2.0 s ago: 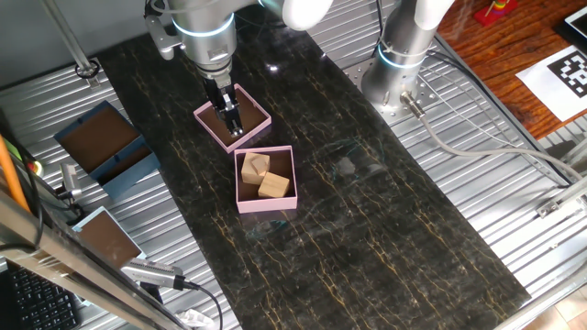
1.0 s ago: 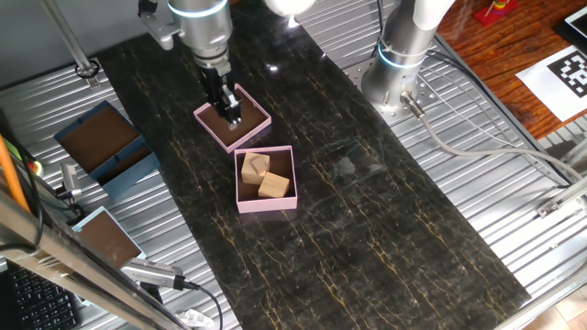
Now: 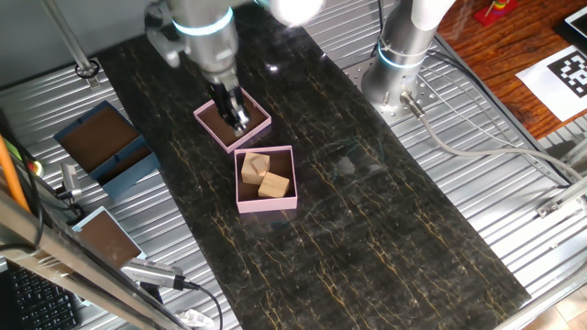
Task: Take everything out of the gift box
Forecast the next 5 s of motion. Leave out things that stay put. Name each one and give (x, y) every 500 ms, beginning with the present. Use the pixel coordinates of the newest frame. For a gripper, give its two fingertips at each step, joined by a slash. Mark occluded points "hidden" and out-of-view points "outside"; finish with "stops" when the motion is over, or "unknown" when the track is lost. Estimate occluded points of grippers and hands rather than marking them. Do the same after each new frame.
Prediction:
gripper: (236, 131)/(236, 131) (240, 141)/(240, 141) (241, 139)/(241, 139) (241, 138)/(241, 138) (240, 139)/(240, 139) (240, 140)/(240, 140) (257, 157)/(255, 155) (264, 165)/(254, 156) (269, 173)/(251, 155) (266, 170)/(255, 159) (261, 157)/(255, 151)

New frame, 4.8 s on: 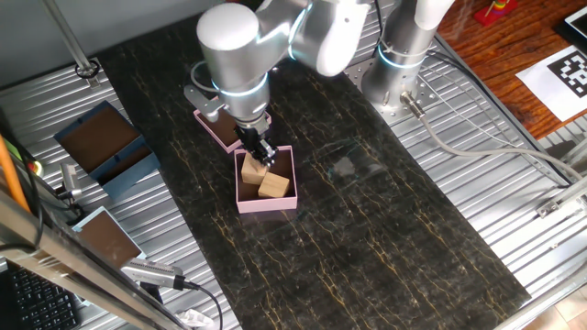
small wooden block: (260, 166) (251, 144) (247, 134) (245, 130) (244, 141) (240, 151) stops
gripper: (263, 164)/(257, 158) (257, 141)/(249, 136) (250, 128)/(242, 124) (249, 131)/(241, 127) (250, 133)/(240, 131) (252, 134)/(236, 130) (264, 142)/(244, 136) (273, 170)/(254, 159) (282, 188)/(264, 175) (286, 186)/(267, 174) (287, 191)/(268, 180)

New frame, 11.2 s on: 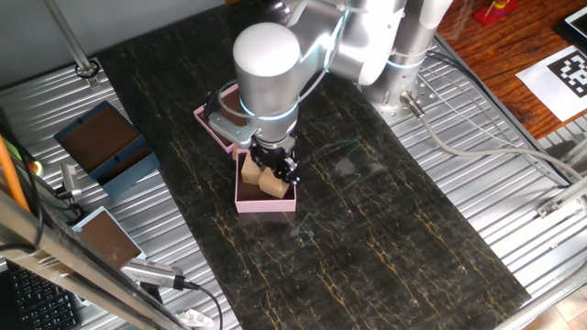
tan wooden cube: (274, 182) (271, 170) (270, 166) (267, 147) (262, 131) (261, 134) (262, 142) stops
gripper: (285, 183)/(265, 170) (282, 167)/(262, 155) (279, 167)/(259, 156) (276, 150)/(256, 140) (270, 128)/(249, 119) (269, 122)/(248, 115) (269, 128)/(249, 121) (268, 135)/(260, 132) (270, 163)/(261, 159) (268, 168)/(254, 162) (267, 168)/(247, 160)

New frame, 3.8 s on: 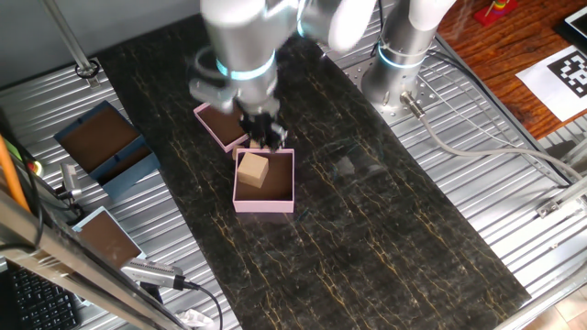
gripper: (270, 153)/(264, 150) (271, 166)/(257, 160) (266, 168)/(248, 160) (265, 170)/(245, 162) (265, 168)/(244, 160) (264, 168)/(243, 160) (267, 170)/(239, 159) (268, 170)/(241, 160) (270, 174)/(243, 163) (268, 176)/(246, 165) (267, 162)/(247, 153)

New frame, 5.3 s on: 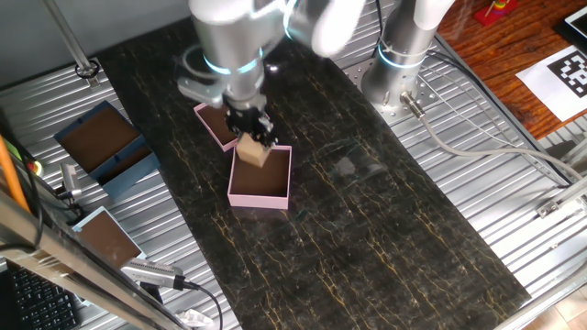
pale wooden cube: (253, 149) (252, 148) (252, 146) (251, 145) (250, 143) (250, 141) (249, 140) (248, 138) (247, 136) stops
gripper: (264, 149)/(244, 141) (264, 132)/(243, 125) (264, 118)/(243, 113) (260, 124)/(239, 119) (261, 122)/(240, 118) (261, 122)/(240, 119) (261, 123)/(240, 119) (260, 124)/(239, 120) (255, 131)/(234, 127) stops

